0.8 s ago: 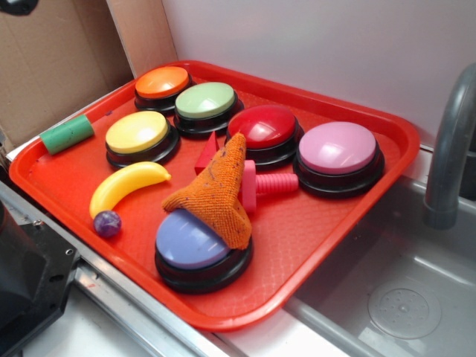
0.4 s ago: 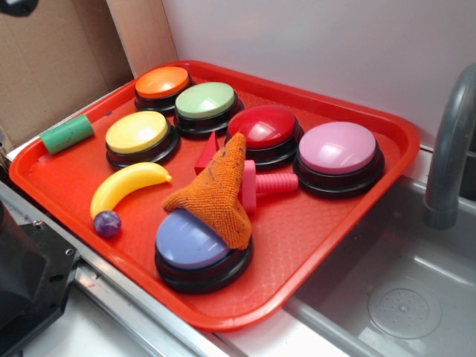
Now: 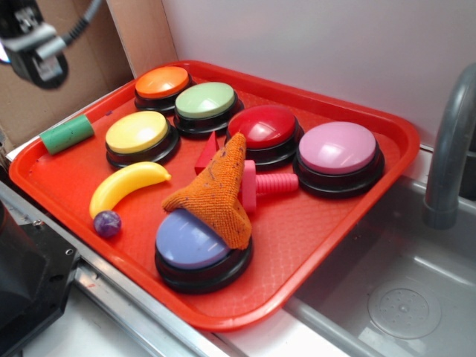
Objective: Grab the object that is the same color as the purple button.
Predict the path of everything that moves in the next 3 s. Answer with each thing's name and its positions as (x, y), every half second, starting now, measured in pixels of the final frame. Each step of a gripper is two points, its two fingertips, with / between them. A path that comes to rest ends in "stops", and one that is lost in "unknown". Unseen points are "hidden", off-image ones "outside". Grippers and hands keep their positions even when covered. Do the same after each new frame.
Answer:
purple marble ball: (107, 224) (107, 224) (107, 224) (107, 224) (107, 224) (106, 211) (104, 148)
robot's right gripper: (20, 62)/(55, 79) (52, 145)/(91, 169) (71, 188)/(114, 212) (77, 211)/(123, 233) (90, 219)/(131, 236) (92, 222)/(122, 233) (91, 163)/(120, 173)

